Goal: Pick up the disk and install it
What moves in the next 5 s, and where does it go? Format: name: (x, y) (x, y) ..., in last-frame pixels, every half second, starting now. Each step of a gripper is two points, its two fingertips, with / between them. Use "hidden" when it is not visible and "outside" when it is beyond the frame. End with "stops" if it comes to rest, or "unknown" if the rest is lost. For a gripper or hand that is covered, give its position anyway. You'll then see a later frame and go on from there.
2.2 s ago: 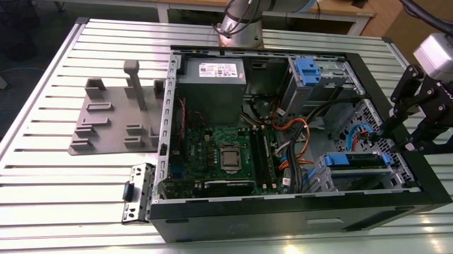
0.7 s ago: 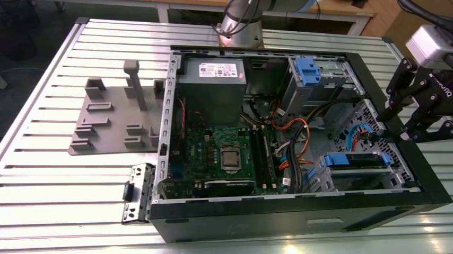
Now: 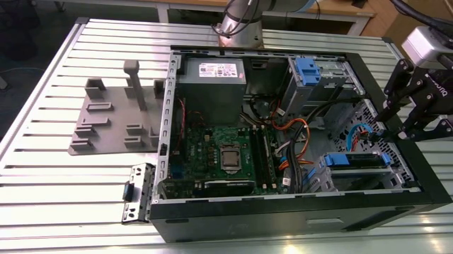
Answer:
gripper: (381, 120)/(390, 139) (380, 121)/(390, 139) (380, 122)/(389, 141) (381, 123)/(391, 141) (381, 123)/(391, 141) (383, 127)/(389, 138) (385, 130)/(387, 135) stops

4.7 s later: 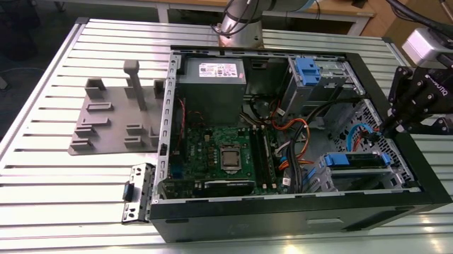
gripper: (386, 128)/(389, 133) (386, 131)/(389, 135) (390, 139)/(393, 144) (392, 146)/(395, 151) (386, 147)/(388, 152) (381, 148)/(383, 153) (378, 148)/(380, 153) (375, 148)/(378, 152) (374, 148)/(376, 153) stops

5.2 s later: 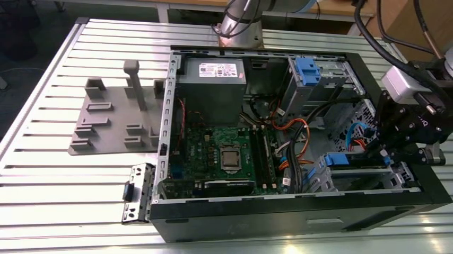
gripper: (371, 150)/(373, 155) (370, 151)/(372, 155) (370, 151)/(372, 156) (369, 151)/(371, 156) (370, 149)/(373, 157) (374, 145)/(378, 153) (377, 146)/(379, 151) (383, 147)/(383, 148) (389, 142)/(389, 143) stops

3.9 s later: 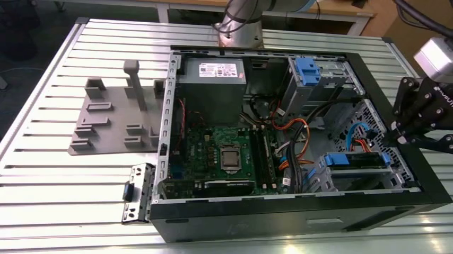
gripper: (388, 143)/(388, 143) (390, 142)/(390, 142) (390, 142)/(390, 142) (390, 142)/(390, 142) (388, 138)/(392, 145) (386, 133)/(395, 150) (382, 130)/(391, 147) (381, 126)/(389, 143) (378, 125)/(387, 142) (373, 127)/(381, 144) (369, 130)/(377, 146)

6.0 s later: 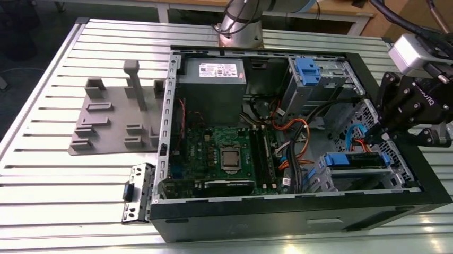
gripper: (371, 134)/(375, 143) (372, 137)/(373, 140) (372, 138)/(373, 141) (371, 141)/(372, 144) (371, 143)/(372, 147) (370, 146)/(371, 149) (369, 146)/(370, 149) (369, 148)/(370, 151) (368, 149)/(369, 152) stops

